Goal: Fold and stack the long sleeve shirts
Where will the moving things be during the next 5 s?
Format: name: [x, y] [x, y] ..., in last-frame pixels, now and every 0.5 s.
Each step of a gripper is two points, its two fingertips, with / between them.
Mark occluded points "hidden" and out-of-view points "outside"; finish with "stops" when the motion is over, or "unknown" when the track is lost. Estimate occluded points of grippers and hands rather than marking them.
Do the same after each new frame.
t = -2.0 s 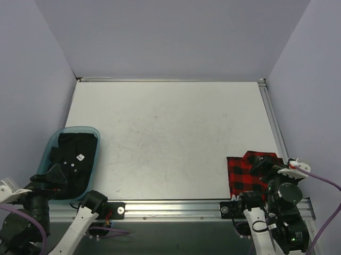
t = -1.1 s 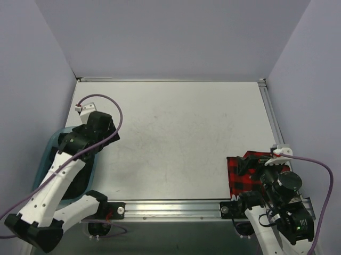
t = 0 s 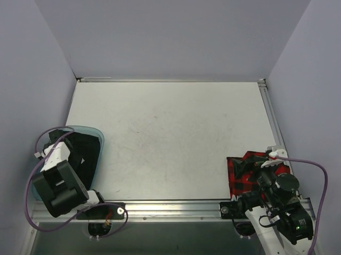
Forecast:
black long sleeve shirt: [73, 164] [71, 160] [78, 115] [149, 73] [186, 113] [186, 117] [186, 122] [187, 124] [187, 124] [179, 124] [177, 126]
left gripper: [71, 153]/[76, 158] [68, 149]/[70, 151] [73, 73]/[76, 75] [130, 60]/[133, 63] [147, 112]/[149, 118] [134, 119]/[139, 131] [121, 125]/[129, 144] [116, 128]/[125, 149] [109, 127]/[120, 147] [106, 128]/[117, 148] [118, 134]/[118, 155]
right gripper: [236, 177]/[233, 160] [236, 178]/[233, 160] [236, 184]/[232, 164] [237, 182]/[234, 163] [228, 175]/[226, 155] [206, 154]/[207, 136] [185, 134]/[189, 116] [164, 125]/[172, 111] [145, 125]/[146, 121] [150, 141]/[149, 132] [187, 125]/[195, 125]

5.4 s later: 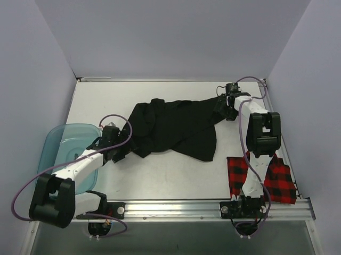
black long sleeve shirt: [176, 126] [176, 126] [176, 126] [176, 127] [174, 125] [161, 138] [157, 140] [158, 141] [163, 142] [165, 142] [170, 144]
left gripper: [127, 139]/[119, 159] [134, 141]/[127, 154] [133, 144]/[131, 149] [132, 143]/[130, 146] [127, 123]/[126, 126] [110, 123]/[109, 127] [108, 129]/[107, 132] [107, 131]/[106, 134] [104, 127]/[105, 133] [103, 116]/[110, 136] [128, 137]/[118, 149]
right gripper: [215, 113]/[229, 120] [216, 112]/[224, 117] [219, 113]/[222, 115] [222, 104]/[224, 106] [215, 107]/[217, 110] [178, 170]/[181, 171] [198, 147]/[201, 129] [202, 147]/[207, 139] [223, 136]/[230, 140] [209, 123]/[224, 128] [207, 126]/[223, 131]

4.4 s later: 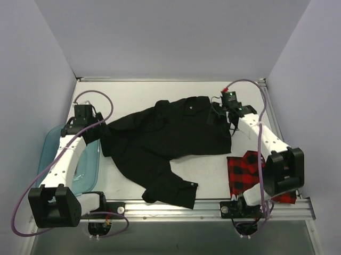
black long sleeve shirt: [164, 142] [169, 144] [178, 148] [178, 148] [178, 148] [178, 148] [178, 148] [178, 148] [175, 144] [171, 142] [169, 141]
left gripper: [100, 113]/[109, 134] [124, 134]/[117, 147] [145, 151]/[125, 157] [141, 142]/[137, 156] [142, 127]/[138, 145] [161, 97]/[156, 116] [173, 97]/[166, 113] [172, 106]/[169, 111] [162, 90]/[162, 92] [137, 66]/[151, 70] [118, 58]/[143, 58]
right gripper: [209, 122]/[224, 127] [207, 126]/[223, 131] [214, 131]/[230, 136] [207, 125]/[224, 131] [184, 118]/[186, 106] [192, 130]/[195, 115] [194, 143]/[196, 130] [194, 149]/[197, 135] [194, 149]/[196, 136] [192, 150]/[195, 136] [194, 153]/[196, 138]

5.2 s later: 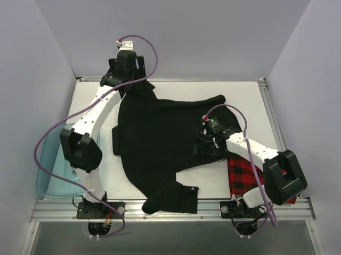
black long sleeve shirt: [169, 141] [169, 141] [166, 139] [164, 139] [164, 139] [164, 139] [164, 138] stops
left gripper: [112, 60]/[141, 57] [144, 140]/[124, 144] [136, 127]/[115, 134] [132, 122]/[111, 131] [134, 130]/[112, 139] [136, 137]/[114, 147] [132, 137]/[111, 150] [127, 137]/[108, 151] [123, 140]/[105, 156] [125, 157]/[104, 174] [126, 156]/[105, 172]
right gripper: [195, 155]/[197, 139] [192, 160]/[193, 146] [181, 163]/[180, 149] [183, 160]/[183, 149] [199, 149]/[207, 148] [215, 139]/[231, 147] [220, 133]/[238, 144] [223, 128]/[241, 141] [224, 128]/[242, 142] [218, 149]/[234, 162] [220, 151]/[232, 165]

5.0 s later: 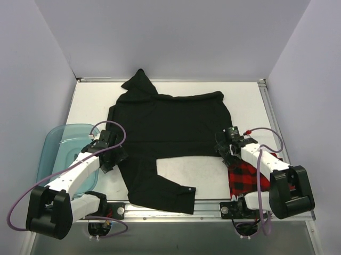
black long sleeve shirt: [163, 135] [163, 135] [163, 135] [163, 135] [162, 135] [162, 131] [161, 129] stops
left gripper: [126, 156]/[105, 172] [126, 155]/[105, 171] [125, 150]/[106, 166] [121, 155]/[114, 161] [118, 154]/[116, 156] [119, 141]/[117, 143] [121, 131]/[117, 134] [124, 128]/[117, 133] [125, 115]/[113, 130] [111, 102]/[118, 122] [108, 123]/[115, 142]
right gripper: [220, 151]/[232, 165] [220, 148]/[228, 158] [221, 149]/[226, 156] [222, 150]/[225, 154] [223, 144]/[226, 147] [225, 131]/[228, 135] [226, 124]/[229, 126] [223, 121]/[229, 125] [213, 119]/[227, 125] [186, 141]/[195, 134] [158, 181]/[174, 190]

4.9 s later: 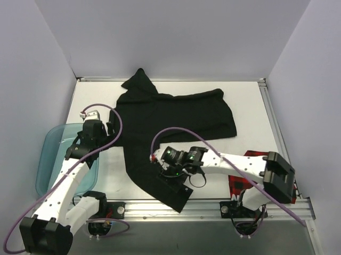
black long sleeve shirt: [161, 129] [161, 129] [162, 127] [165, 119] stops
right gripper: [160, 179]/[177, 189] [152, 186]/[168, 195] [162, 178]/[167, 182] [166, 124]/[169, 126] [165, 105]/[169, 107] [164, 92]/[167, 93] [171, 104]/[174, 106] [179, 112]/[182, 114] [193, 117]/[196, 119] [208, 125]/[212, 122] [207, 125]/[212, 117]

